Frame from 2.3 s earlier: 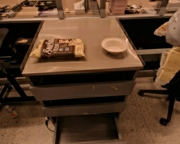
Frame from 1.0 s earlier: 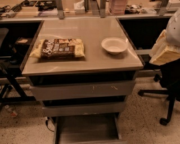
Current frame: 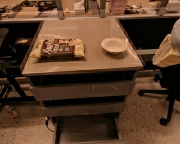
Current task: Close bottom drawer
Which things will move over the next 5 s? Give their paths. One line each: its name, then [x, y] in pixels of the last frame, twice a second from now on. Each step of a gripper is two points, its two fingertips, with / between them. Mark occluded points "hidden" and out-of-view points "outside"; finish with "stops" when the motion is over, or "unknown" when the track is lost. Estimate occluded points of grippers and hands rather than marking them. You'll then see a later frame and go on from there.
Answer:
robot gripper with yellow fingers: [153, 60]/[154, 63] [158, 88]/[159, 92] [164, 116]/[165, 120] [162, 118]/[164, 122] outside outside outside outside outside outside outside

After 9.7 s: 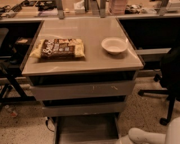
grey drawer: [87, 129] [87, 126] [87, 125] [87, 125] [87, 125] [87, 125] [87, 125] [87, 125] [87, 125] [87, 125] [86, 122]
robot gripper with yellow fingers: outside outside outside outside outside outside [105, 141]/[106, 143] [104, 140]/[105, 142] [104, 140]/[105, 142] [105, 139]/[103, 143] [108, 135]/[103, 143]

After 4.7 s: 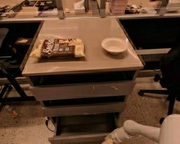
grey drawer: [87, 125] [86, 120] [86, 118] stops
robot gripper with yellow fingers: [105, 138]/[102, 143] [110, 134]/[104, 143] [109, 134]/[103, 143] [106, 137]/[103, 143] [104, 139]/[104, 141] [101, 137]/[102, 139] [99, 134]/[100, 136] [98, 131]/[99, 133] [98, 131]/[99, 132] [99, 130]/[98, 133] [100, 127]/[96, 136]

